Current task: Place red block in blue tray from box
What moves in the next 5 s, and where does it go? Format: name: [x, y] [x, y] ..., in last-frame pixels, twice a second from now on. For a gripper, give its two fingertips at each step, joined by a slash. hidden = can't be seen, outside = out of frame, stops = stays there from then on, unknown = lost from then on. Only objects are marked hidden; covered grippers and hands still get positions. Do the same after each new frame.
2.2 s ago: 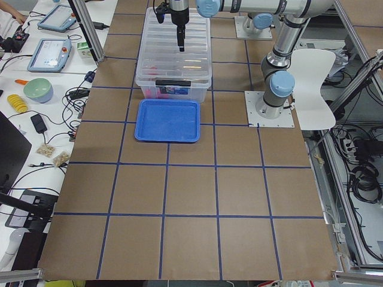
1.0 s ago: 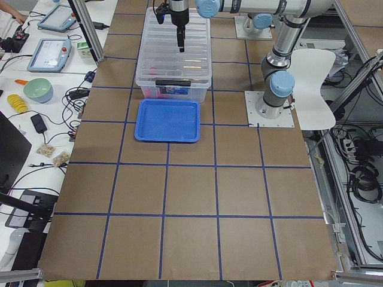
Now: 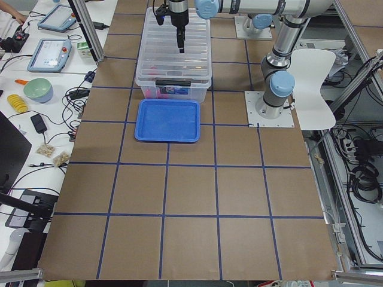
clear plastic box lid: [175, 44] [175, 44] [176, 37] [177, 30] [178, 24] [178, 21] [178, 17] stops
left gripper: [182, 53]/[182, 50] [182, 53]/[182, 50] [182, 53]/[182, 50] [182, 53]/[182, 50] [182, 53]/[182, 50] [179, 57]/[179, 54] [176, 62]/[176, 58] [173, 66]/[173, 63] [174, 74]/[174, 70] [174, 81]/[174, 77] [174, 86]/[174, 82]

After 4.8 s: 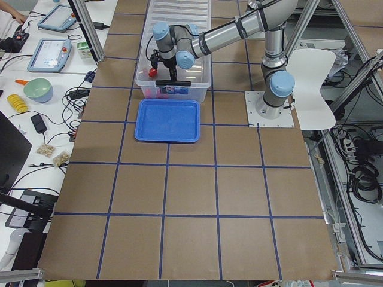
red block: hidden hidden hidden hidden hidden hidden [156, 73] [155, 94] [157, 107] [160, 114] [161, 118]
left gripper: [175, 85]/[175, 81] [173, 87]/[173, 83] [171, 89]/[171, 86] [169, 91]/[169, 88] [165, 82]/[165, 78] [160, 72]/[160, 68] [157, 77]/[157, 72] [155, 98]/[156, 93] [157, 111]/[158, 106] [159, 117]/[160, 113] [159, 121]/[161, 117]

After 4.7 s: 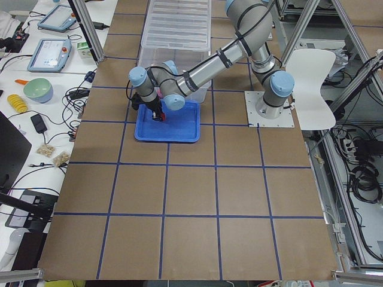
clear plastic box lid: [178, 14] [178, 14] [178, 15] [178, 17] [177, 23] [177, 31] [176, 39] [176, 42] stops
left gripper: [159, 120]/[161, 116] [159, 122]/[161, 117] [160, 124]/[161, 118] [156, 122]/[158, 116] [154, 119]/[156, 113] [155, 119]/[156, 113] [156, 119]/[157, 113] [155, 108]/[157, 103] [157, 96]/[158, 90] [166, 80]/[166, 75] [174, 64]/[174, 60]

